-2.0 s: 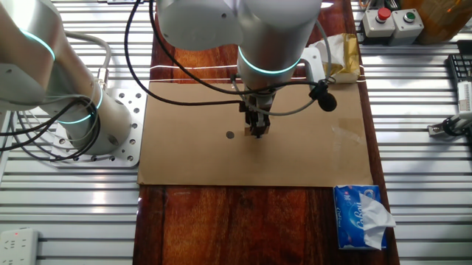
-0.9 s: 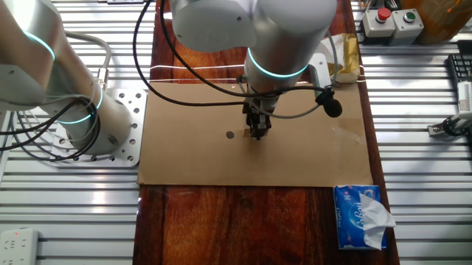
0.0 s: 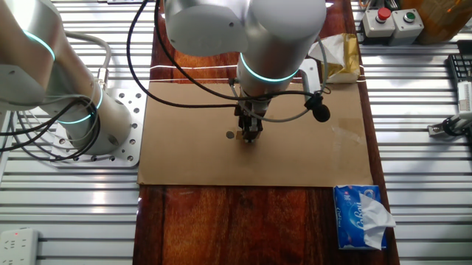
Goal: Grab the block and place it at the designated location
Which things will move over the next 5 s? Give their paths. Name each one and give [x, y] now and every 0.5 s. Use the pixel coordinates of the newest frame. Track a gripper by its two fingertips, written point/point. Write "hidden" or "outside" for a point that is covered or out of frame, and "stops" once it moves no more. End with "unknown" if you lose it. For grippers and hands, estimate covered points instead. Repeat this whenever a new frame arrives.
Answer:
wooden block: [248, 126] [247, 126] [245, 127] [242, 127] [240, 128] [240, 128] [239, 128] [238, 129] stops
gripper: [244, 116]/[246, 135] [243, 116]/[245, 136] [242, 117]/[243, 137] [240, 118]/[241, 138] [236, 119]/[237, 139] [237, 119]/[238, 139] [237, 120]/[238, 140] [236, 120]/[237, 140] [233, 120]/[234, 140] stops

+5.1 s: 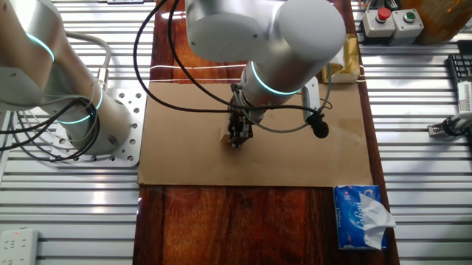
gripper: [232, 120]/[232, 140] [232, 120]/[232, 140] [232, 119]/[233, 140] [232, 115]/[233, 143] [234, 115]/[234, 144] [253, 109]/[254, 140] [265, 104]/[265, 136] [285, 103]/[286, 129] [294, 100]/[295, 125] [296, 105]/[297, 118] [298, 111]/[298, 111]

